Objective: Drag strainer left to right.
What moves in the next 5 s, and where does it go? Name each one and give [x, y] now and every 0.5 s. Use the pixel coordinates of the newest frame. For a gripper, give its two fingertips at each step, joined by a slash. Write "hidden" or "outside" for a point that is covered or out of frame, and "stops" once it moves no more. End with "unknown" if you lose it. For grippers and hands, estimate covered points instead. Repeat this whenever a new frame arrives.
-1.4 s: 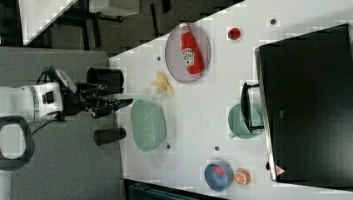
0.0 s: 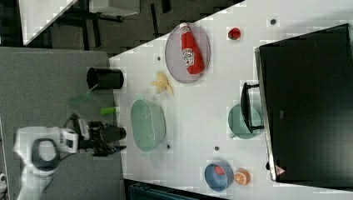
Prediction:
green oval strainer: [148, 125] [148, 125] [148, 125] [155, 124] [166, 122] [178, 120] [192, 118] [202, 117] [207, 118] [212, 118] [212, 118]
robot gripper: [117, 131]/[126, 147] [129, 126]/[134, 139] [140, 122]/[142, 131] [151, 120]/[152, 127] [163, 119]/[164, 125] [175, 118]/[175, 123] [189, 116]/[190, 120] [200, 114]/[201, 123] [205, 112]/[207, 129] [208, 111]/[211, 135] [144, 115]/[155, 141]

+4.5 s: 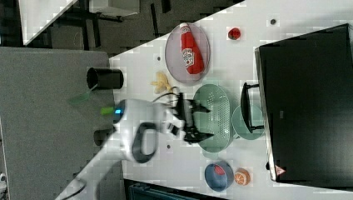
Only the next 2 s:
robot gripper: [210, 111]/[213, 135] [147, 115]/[158, 141] [120, 118]/[133, 143] [121, 119]/[134, 143] [122, 120]/[134, 144]

